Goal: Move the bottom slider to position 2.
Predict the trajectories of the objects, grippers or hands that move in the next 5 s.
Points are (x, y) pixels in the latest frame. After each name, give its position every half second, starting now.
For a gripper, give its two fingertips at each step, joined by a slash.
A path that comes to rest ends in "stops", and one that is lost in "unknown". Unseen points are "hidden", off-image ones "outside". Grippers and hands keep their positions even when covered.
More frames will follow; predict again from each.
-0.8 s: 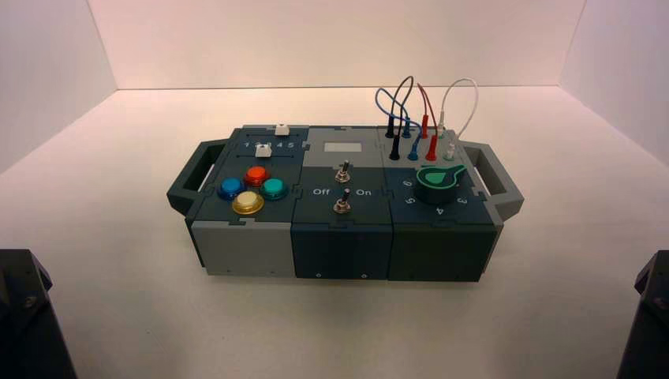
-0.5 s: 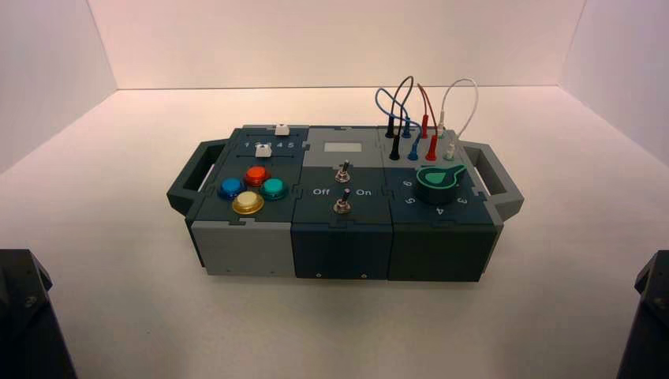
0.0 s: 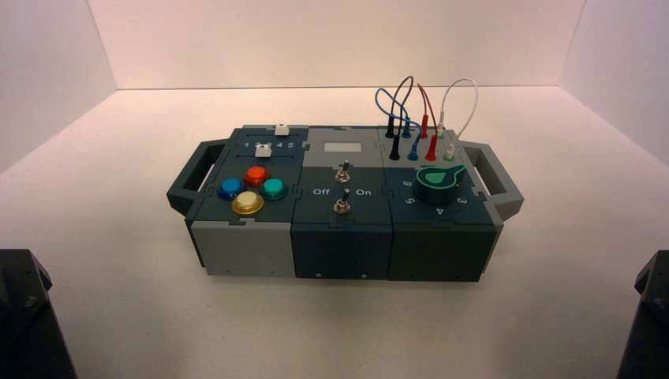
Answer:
robot's left gripper: outside outside (169, 18)/(169, 18) (167, 46)/(167, 46) (165, 51)/(165, 51) stops
robot's right gripper: outside outside outside (359, 54)/(359, 54) (305, 115)/(305, 115) (291, 131)/(292, 131) (285, 142)/(285, 142) (281, 143)/(281, 143) stops

